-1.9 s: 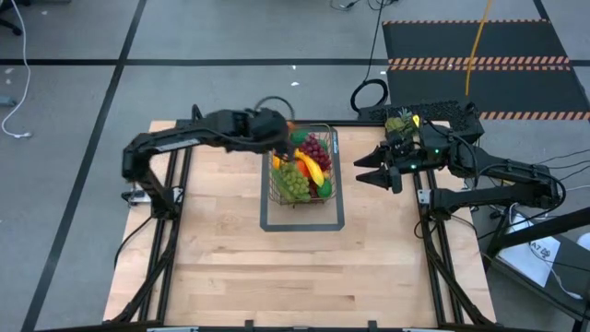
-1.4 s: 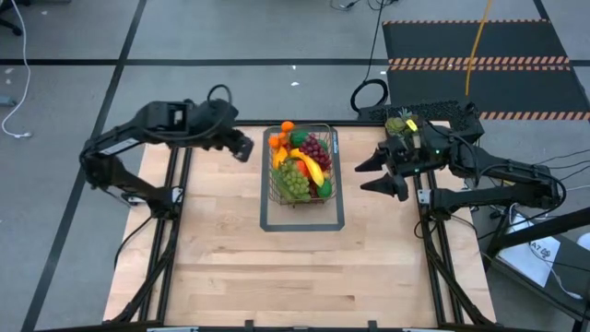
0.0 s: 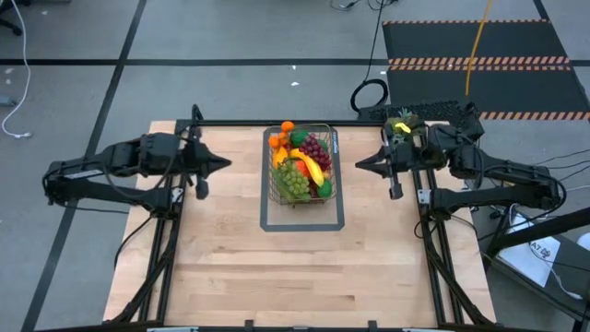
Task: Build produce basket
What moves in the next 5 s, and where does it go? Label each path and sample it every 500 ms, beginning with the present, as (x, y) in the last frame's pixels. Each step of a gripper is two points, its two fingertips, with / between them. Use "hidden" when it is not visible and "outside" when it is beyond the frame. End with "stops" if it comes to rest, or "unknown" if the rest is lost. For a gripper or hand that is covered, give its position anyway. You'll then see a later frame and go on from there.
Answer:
robot's right gripper: (356, 166)/(356, 166) (347, 172)/(347, 172) (360, 175)/(360, 175) (371, 171)/(371, 171) (373, 184)/(373, 184) (371, 184)/(371, 184) (372, 186)/(372, 186) (370, 196)/(370, 196) (369, 201)/(369, 201) (369, 201)/(369, 201) (367, 196)/(367, 196)

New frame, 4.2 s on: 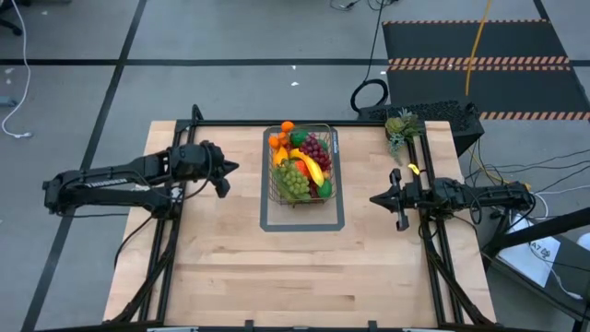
robot's left gripper: (239, 166)/(239, 166) (240, 168)/(240, 169) (240, 168)/(240, 169) (230, 186)/(230, 186) (237, 197)/(237, 197) (238, 203)/(238, 203) (232, 204)/(232, 204) stops

